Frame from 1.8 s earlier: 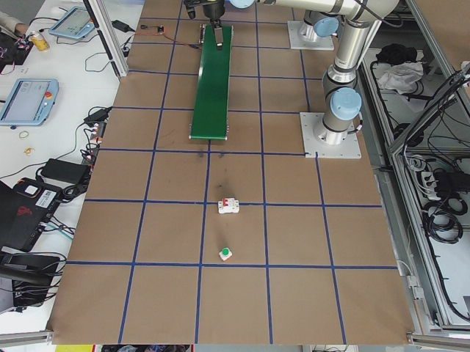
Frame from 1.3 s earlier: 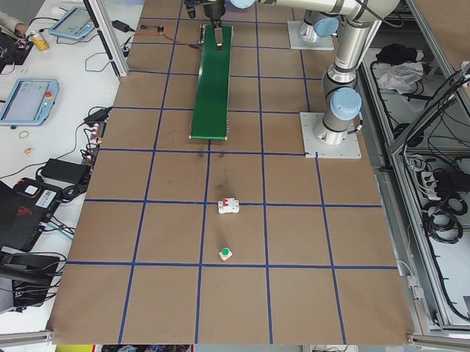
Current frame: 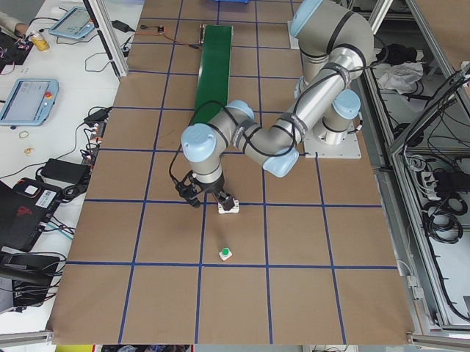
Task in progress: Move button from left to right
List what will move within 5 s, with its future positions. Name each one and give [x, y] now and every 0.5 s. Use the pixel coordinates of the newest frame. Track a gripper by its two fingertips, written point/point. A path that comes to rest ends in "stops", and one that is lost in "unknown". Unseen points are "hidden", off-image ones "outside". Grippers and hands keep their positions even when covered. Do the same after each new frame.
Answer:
white push button with green cap: [225, 254] [225, 254] [225, 254] [225, 254] [225, 254] [225, 254] [225, 254] [220, 245] [212, 232] [204, 219] [204, 190]
black two-finger gripper: [228, 209]/[231, 202] [234, 243]/[236, 236] [233, 255]/[228, 248] [233, 261]/[224, 252] [235, 263]/[222, 253] [236, 261]/[222, 252] [237, 260]/[222, 251] [231, 250]/[217, 241] [221, 236]/[210, 228] [212, 222]/[202, 215] [209, 193]/[202, 187]

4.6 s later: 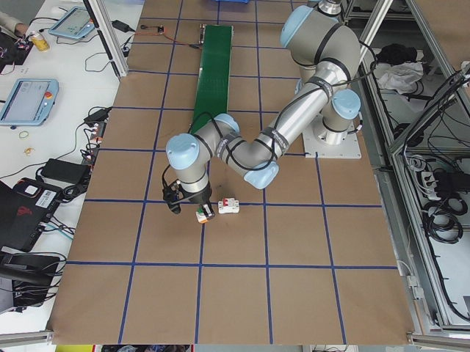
white push button with green cap: [202, 216] [204, 181] [207, 147] [210, 124] [213, 125] [217, 125] [217, 125] [212, 123] [212, 121] [212, 119] [213, 111]
black two-finger gripper: [209, 219]/[201, 212] [210, 184]/[203, 178] [210, 150]/[205, 144] [211, 126]/[208, 121] [214, 127]/[212, 122] [217, 128]/[216, 122] [217, 128]/[217, 122] [213, 126]/[212, 120] [213, 124]/[211, 117] [214, 122]/[211, 115] [214, 114]/[212, 107]

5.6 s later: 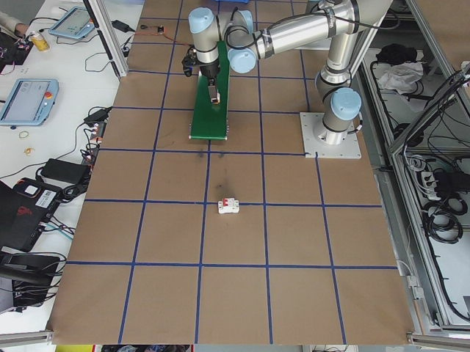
white push button with green cap: [215, 98] [216, 87] [217, 75] [217, 66] [218, 58] [219, 50] hidden hidden hidden hidden hidden
black two-finger gripper: [214, 102]/[214, 94] [218, 83]/[217, 75] [222, 65]/[220, 57] [222, 64]/[221, 56] [223, 62]/[221, 54] stops

